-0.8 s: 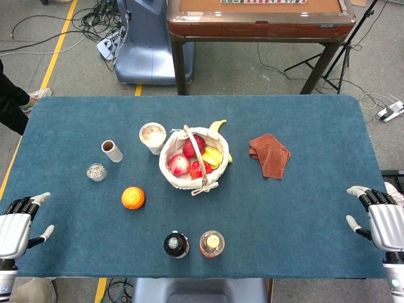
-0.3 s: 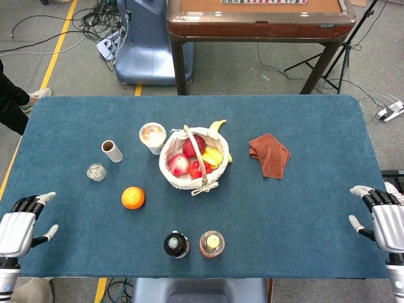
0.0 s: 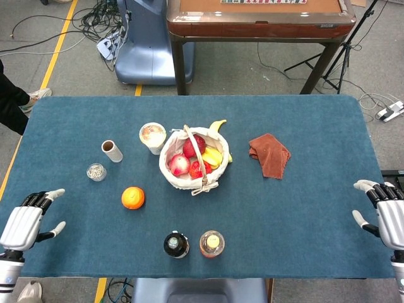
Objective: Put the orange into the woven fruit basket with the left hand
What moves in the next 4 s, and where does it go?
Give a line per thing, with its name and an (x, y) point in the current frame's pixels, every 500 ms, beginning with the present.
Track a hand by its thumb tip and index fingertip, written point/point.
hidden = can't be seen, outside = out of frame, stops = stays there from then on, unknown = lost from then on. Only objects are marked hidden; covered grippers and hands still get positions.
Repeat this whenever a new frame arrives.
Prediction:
orange: (133, 198) (133, 198) (133, 198) (133, 198) (133, 198) (139, 173) (153, 167) (166, 161) (175, 158)
left robot hand: (64, 223)/(64, 191) (92, 209)/(100, 180) (119, 213)/(138, 186) (133, 213)/(153, 189) (136, 209)/(147, 191) (145, 185)/(150, 163) (159, 179)/(164, 154) (170, 173)/(174, 143) (170, 172)/(170, 129)
right robot hand: (354, 211)/(355, 185) (354, 210)/(353, 183) (355, 212)/(354, 184) (360, 213)/(361, 186) (361, 215)/(362, 187) (358, 215)/(358, 187) (359, 215)/(359, 189) stops

